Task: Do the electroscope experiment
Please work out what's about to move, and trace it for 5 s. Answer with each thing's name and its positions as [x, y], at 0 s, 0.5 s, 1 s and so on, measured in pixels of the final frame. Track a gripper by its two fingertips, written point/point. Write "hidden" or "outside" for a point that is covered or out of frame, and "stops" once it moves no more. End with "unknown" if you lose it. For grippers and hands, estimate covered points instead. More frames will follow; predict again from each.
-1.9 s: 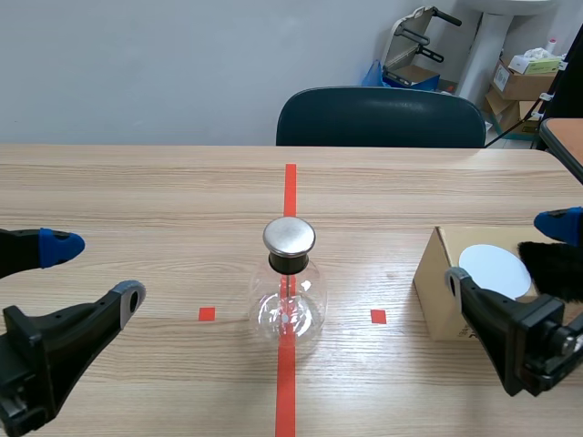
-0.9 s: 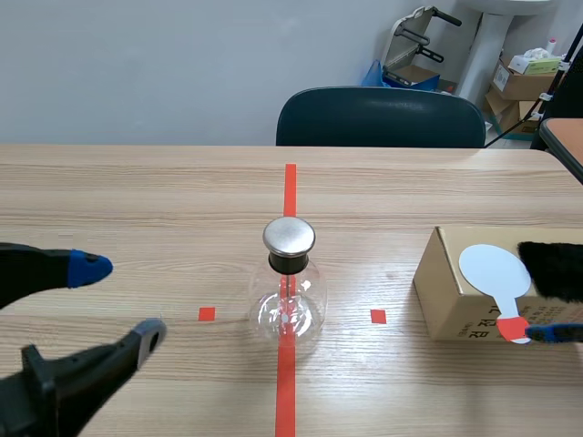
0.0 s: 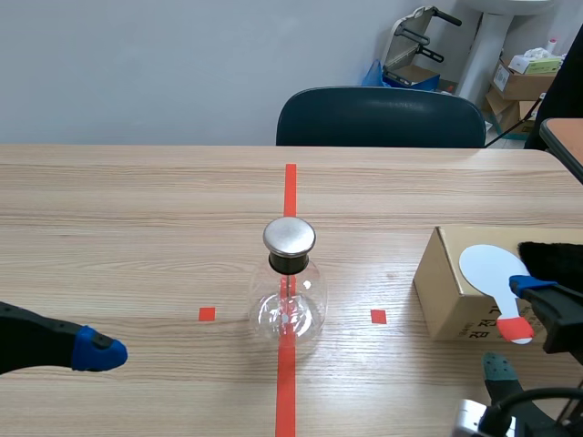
white plastic paddle with red tape: [499, 284] [499, 284] [499, 284] [500, 284] [502, 283] [502, 283] [502, 283] [502, 283] [502, 283] [503, 283] [507, 272]
robot's left gripper: [124, 368]/outside [125, 368]/outside [125, 350]/outside stops
robot's right gripper: [489, 365]/[518, 295] [495, 357]/[523, 292] [504, 335]/[511, 318] [509, 326]/[509, 325] stops

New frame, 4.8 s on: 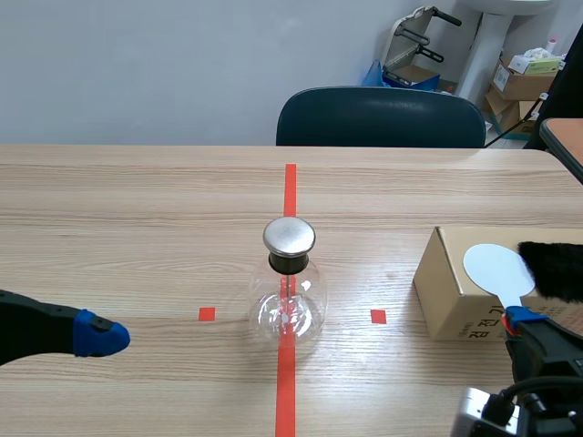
white plastic paddle with red tape: [504, 283] [512, 256] [521, 229] [442, 191] [407, 191] [408, 196] [409, 197] [408, 197] stops
robot's left gripper: [126, 350]/outside [121, 333]/[129, 434] [116, 317]/[131, 377] [126, 310]/[137, 327] [186, 357]/[186, 357] [194, 316]/[194, 316] [219, 317]/[219, 317] [232, 328]/[232, 328] stops
robot's right gripper: [512, 326]/[513, 324] [513, 325]/[514, 324] [527, 263]/[528, 262] [435, 225]/[435, 224] [398, 231]/[398, 230] [405, 232]/[405, 231] [404, 233]/[404, 232] [404, 233]/[404, 232] [404, 233]/[404, 232] [399, 233]/[400, 232] [399, 233]/[400, 232]

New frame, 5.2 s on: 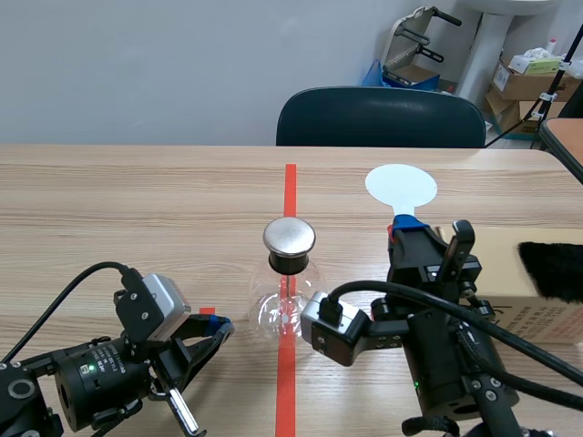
white plastic paddle with red tape: [403, 198] [402, 198] [402, 198] [402, 198] [371, 204] [304, 219] [301, 221] [331, 212] [331, 219] [330, 227] [305, 235]
robot's right gripper: [399, 233]/[400, 232] [398, 233]/[399, 232] [398, 233]/[399, 232] [398, 233]/[399, 232] [386, 235]/[386, 234] [312, 259]/[312, 258] [300, 266]/[300, 264] [354, 246]/[354, 245] [396, 254]/[396, 253] [352, 264]/[352, 263] [301, 280]/[301, 279]

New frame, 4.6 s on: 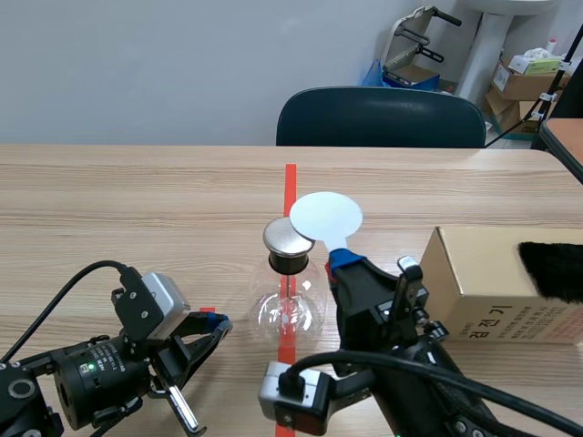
white plastic paddle with red tape: [330, 229] [299, 236] [328, 228] [382, 215] [412, 214] [435, 213] [435, 213] [435, 212] [437, 205] [447, 203] [540, 188]
robot's left gripper: [230, 326]/[230, 326] [230, 326]/[230, 326] [230, 326]/[230, 326] [230, 326]/[230, 326] [230, 326]/[230, 326] [230, 326]/[230, 326] [230, 326]/[230, 326] [230, 326]/[230, 326] [215, 311]/[230, 332] [186, 331]/[211, 386] [121, 373]/outside
robot's right gripper: [337, 269]/[337, 267] [300, 281]/[300, 279] [316, 272]/[316, 271] [412, 249]/[412, 248] [429, 249]/[429, 247] [429, 249]/[429, 247] [428, 249]/[428, 247] [428, 249]/[428, 247] [431, 242]/[431, 240] [435, 239]/[436, 238] [550, 243]/[551, 242]

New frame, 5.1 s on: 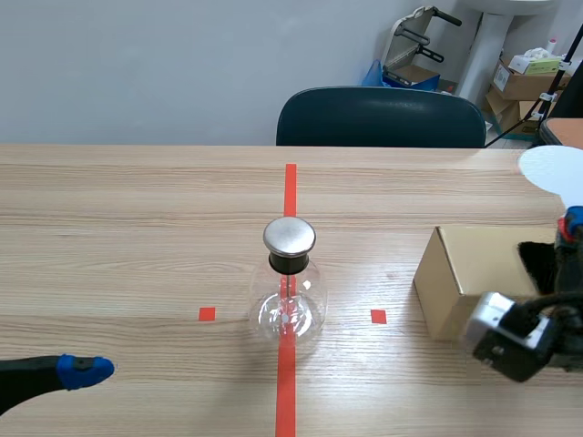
white plastic paddle with red tape: [563, 184] [581, 132] [581, 244] [581, 277] [553, 302] [573, 296] [581, 292] [556, 302] [549, 306] [567, 296] [581, 288]
robot's left gripper: [110, 380]/outside [80, 376]/outside [79, 372]/outside [71, 360]/outside [64, 353]/outside stops
robot's right gripper: [572, 227]/[573, 225] outside outside outside [576, 355]/[577, 354] outside outside outside outside outside outside

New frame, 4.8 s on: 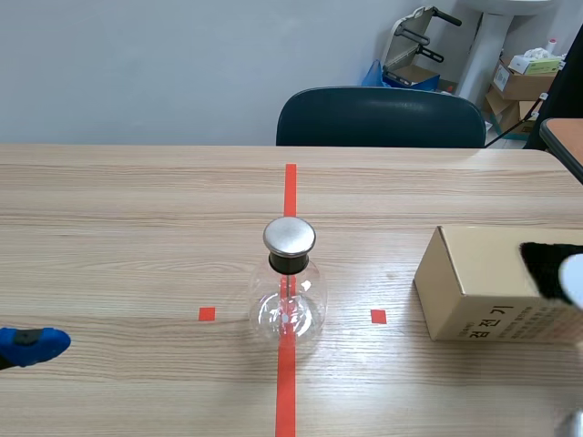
white plastic paddle with red tape: [581, 287] [581, 289] [581, 291] hidden hidden hidden hidden [563, 314] [579, 305] [581, 290] [581, 295]

